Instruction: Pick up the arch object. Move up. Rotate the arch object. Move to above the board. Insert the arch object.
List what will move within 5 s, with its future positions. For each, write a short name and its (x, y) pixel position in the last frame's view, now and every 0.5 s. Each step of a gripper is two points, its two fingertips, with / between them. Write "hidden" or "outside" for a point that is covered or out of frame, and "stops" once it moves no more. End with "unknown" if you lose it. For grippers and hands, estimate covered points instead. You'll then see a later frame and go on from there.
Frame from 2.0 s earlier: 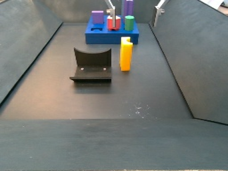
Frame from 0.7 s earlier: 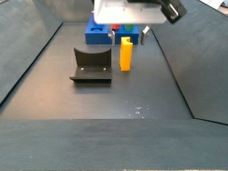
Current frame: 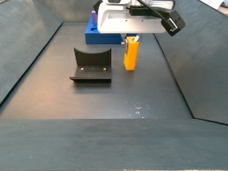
yellow arch block: (131, 54) (134, 54) (132, 51) (134, 43) (141, 32) (148, 19) (155, 5) stops
gripper: (124, 52)/(134, 52) (126, 53)/(136, 52) (124, 50)/(134, 50) (125, 40)/(136, 39) (133, 31)/(145, 31) (141, 15)/(154, 15) outside outside outside outside outside

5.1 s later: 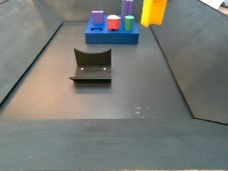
yellow arch block: (155, 5) (154, 10) (154, 14) (153, 20) (150, 35) (148, 46) (146, 55) (145, 59) stops
gripper: outside outside outside/(156, 2) (150, 16)/(153, 20) (147, 31)/(150, 36) (145, 42)/(148, 47) (144, 50)/(146, 56) (141, 49)/(147, 62) (143, 37)/(149, 50) (144, 29)/(154, 41) (140, 30)/(158, 41)

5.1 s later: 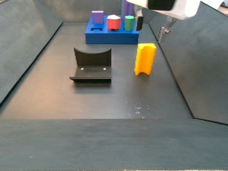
yellow arch block: (145, 59) (145, 59) (145, 59) (145, 59) (145, 59) (145, 59) (143, 55) (136, 44) (133, 29) (131, 14) hidden
gripper: (139, 30)/(159, 41) (136, 32)/(162, 39) (135, 33)/(163, 38) (135, 35)/(162, 36) (134, 44)/(161, 45) (133, 54)/(158, 55) (136, 53)/(147, 54) (129, 42)/(141, 43) (124, 27)/(138, 28) (123, 7)/(138, 9) outside

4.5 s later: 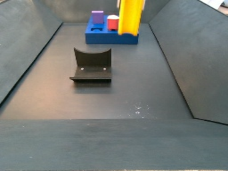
yellow arch block: (131, 14) hidden hidden hidden hidden hidden hidden hidden hidden (107, 0) (100, 4)
gripper: (123, 7)/(138, 9) outside outside outside outside outside outside outside outside outside outside

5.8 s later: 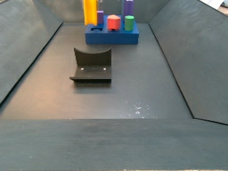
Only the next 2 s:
yellow arch block: (90, 10) (91, 10) (93, 11) (94, 14) (96, 16)
gripper: (86, 8)/(95, 9) (86, 8)/(95, 8) (89, 11)/(98, 11) (92, 14)/(100, 14) (92, 14)/(100, 14)

